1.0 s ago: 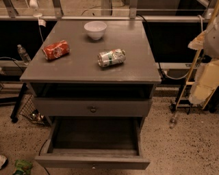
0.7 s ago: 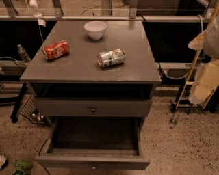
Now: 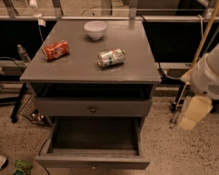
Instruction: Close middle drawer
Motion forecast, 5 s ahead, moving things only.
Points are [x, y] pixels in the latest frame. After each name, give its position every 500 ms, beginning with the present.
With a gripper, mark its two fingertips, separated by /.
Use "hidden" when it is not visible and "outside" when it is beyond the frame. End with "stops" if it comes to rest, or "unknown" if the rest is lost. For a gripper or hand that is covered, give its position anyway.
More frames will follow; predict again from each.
robot gripper: [182, 131]/[181, 79] [182, 141]/[179, 90] [177, 146]/[179, 99] [166, 157]/[174, 116] [149, 172]/[162, 141] [144, 174]/[157, 145] [141, 174]/[156, 152] [136, 174]/[149, 159] [134, 174]/[144, 163] [133, 174]/[140, 164] [131, 174]/[136, 165]

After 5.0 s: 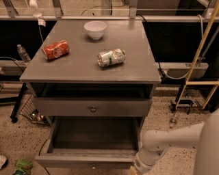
gray drawer with knob: [94, 142] [94, 142] [94, 140] [94, 138] [94, 137] [95, 133] [95, 131] [95, 129] [96, 124] [96, 123] [96, 122]
robot gripper: [131, 174]/[136, 165] [130, 174]/[134, 165] [129, 173]/[132, 163] [128, 169]/[131, 159] [126, 164]/[130, 156] [121, 158]/[125, 151] [120, 156]/[124, 149] [118, 150]/[122, 145] [116, 144]/[119, 139] [115, 136]/[117, 132] [114, 133]/[117, 129]

